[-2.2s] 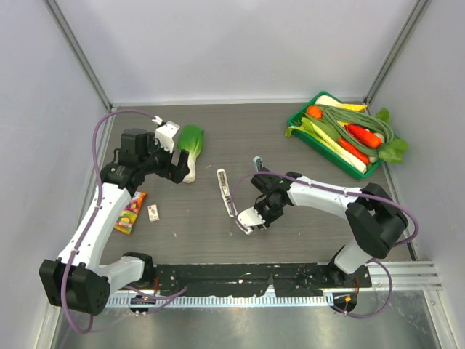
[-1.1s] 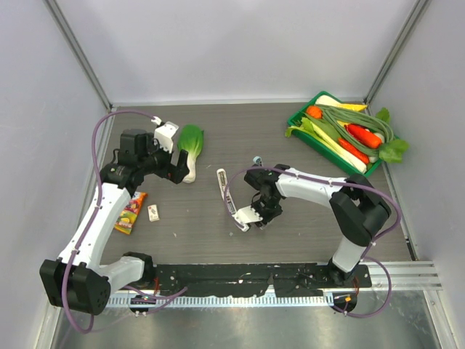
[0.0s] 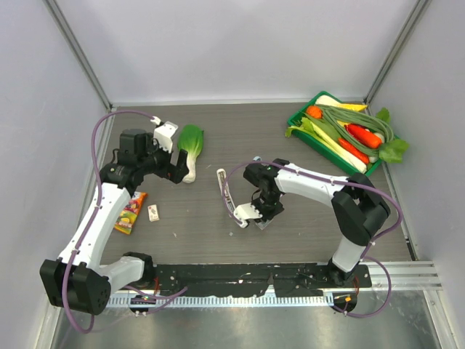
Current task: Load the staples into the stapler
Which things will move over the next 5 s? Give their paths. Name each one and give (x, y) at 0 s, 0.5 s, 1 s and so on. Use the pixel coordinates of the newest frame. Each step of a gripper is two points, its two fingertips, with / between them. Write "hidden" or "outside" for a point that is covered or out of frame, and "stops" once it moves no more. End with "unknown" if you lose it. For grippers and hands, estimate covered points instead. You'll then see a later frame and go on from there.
robot's left gripper: (166, 158)/(188, 170) (166, 158)/(188, 170) (166, 158)/(188, 170) (166, 158)/(188, 169) (166, 158)/(188, 169) (166, 158)/(188, 169) (166, 158)/(188, 169) (185, 151)/(203, 169) (221, 152)/(231, 179) (245, 161)/(250, 190) (253, 163)/(256, 185)
robot's right gripper: (269, 219)/(269, 219) (270, 217)/(267, 214) (271, 219)/(267, 215) (271, 220)/(267, 216) (270, 220)/(268, 218) (268, 216)/(267, 215) (262, 209)/(262, 207) (259, 189)/(259, 188) (262, 176)/(263, 176) (267, 167)/(267, 167) (267, 169)/(267, 168)

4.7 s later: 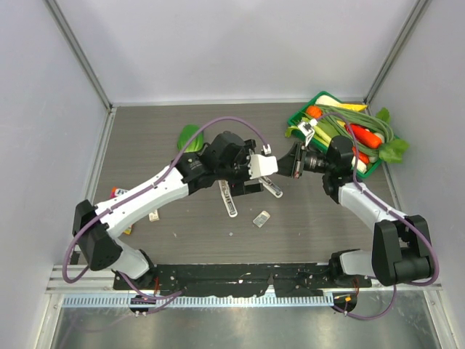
strip of staples: hidden hidden hidden hidden (230, 167) (230, 167) (230, 167) (230, 167) (229, 165) (229, 158) (233, 157)
robot's left gripper: (247, 158)/(252, 186) (257, 162)/(260, 183) (242, 151)/(248, 177) (169, 132)/(191, 151) (154, 138)/(179, 151) (154, 140)/(179, 152) (155, 142)/(180, 153) (156, 143)/(180, 154) (158, 143)/(181, 155) (168, 143)/(189, 158) (194, 144)/(206, 166)
robot's right gripper: (267, 168)/(267, 168) (267, 170)/(267, 170) (270, 176)/(271, 174) (252, 152)/(256, 147) (224, 139)/(231, 133) (228, 159)/(233, 154) (228, 167)/(232, 163) (227, 169)/(231, 165) (229, 168)/(231, 166) (230, 149)/(232, 148) (233, 154)/(235, 153)

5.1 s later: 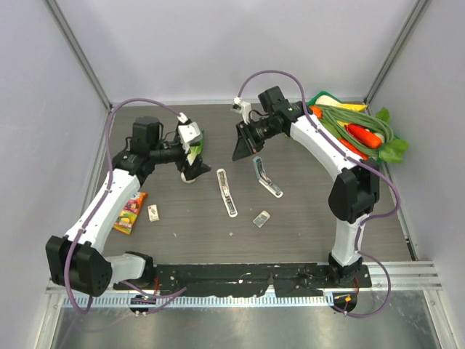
strip of staples: (233, 160) (237, 183) (241, 189) (243, 190) (245, 190) (246, 191) (247, 191) (247, 192) (247, 194) (246, 193) (250, 188)
robot's left gripper: (201, 145)/(211, 168) (227, 161)/(228, 187) (241, 175)/(234, 201) (245, 182)/(239, 199) (245, 186)/(241, 196) (245, 188)/(242, 195) (246, 188)/(245, 192) (246, 189)/(245, 191) (247, 194)/(246, 195) (244, 192)/(244, 192) (248, 182)/(248, 183)
robot's right gripper: (233, 160)/(234, 159) (238, 183)/(238, 182) (242, 190)/(241, 190) (242, 189)/(241, 188) (244, 189)/(243, 188) (244, 189)/(244, 189) (245, 190)/(244, 189) (246, 190)/(244, 189) (252, 179)/(251, 178) (257, 160)/(260, 154) (275, 190)/(277, 179)

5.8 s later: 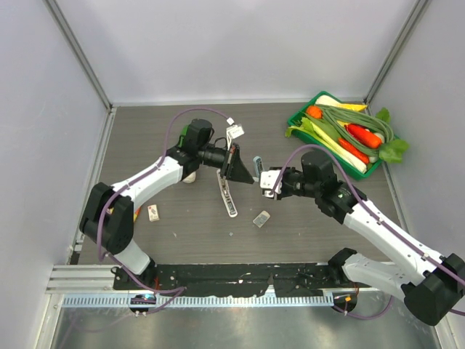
robot's left gripper: (254, 181)/(254, 181) (255, 181)/(255, 181) (255, 182)/(255, 182) (255, 182)/(255, 182) (256, 181)/(256, 181) (256, 181)/(256, 182) (255, 181)/(255, 181) (255, 181)/(256, 181) (249, 171)/(253, 177) (204, 137)/(218, 157) (160, 157)/(181, 174)
robot's right gripper: (263, 183)/(264, 173) (260, 184)/(261, 174) (260, 184)/(260, 175) (259, 183)/(259, 175) (260, 184)/(260, 176) (260, 183)/(260, 176) (260, 183)/(260, 176) (260, 181)/(260, 177) (260, 184)/(260, 180) (244, 192)/(245, 189) (235, 202)/(237, 200)

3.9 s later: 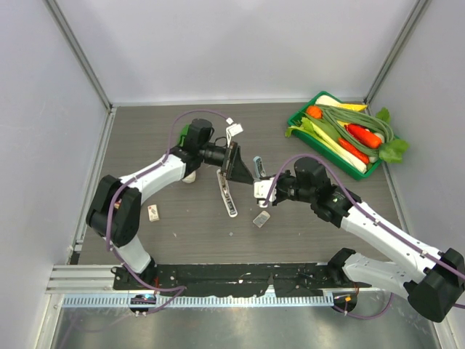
robot's left gripper: (252, 176)/(255, 181) (218, 137)/(229, 155) (163, 156)/(184, 173) (153, 159)/(176, 175) (151, 159)/(174, 175) (152, 161)/(175, 176) stops
robot's right gripper: (260, 182)/(260, 178) (249, 191)/(250, 187) (237, 201)/(239, 199) (232, 206)/(234, 204) (234, 210)/(237, 208) (231, 206)/(233, 204) (234, 210)/(237, 209) (234, 209)/(237, 208) (236, 208)/(238, 207) stops

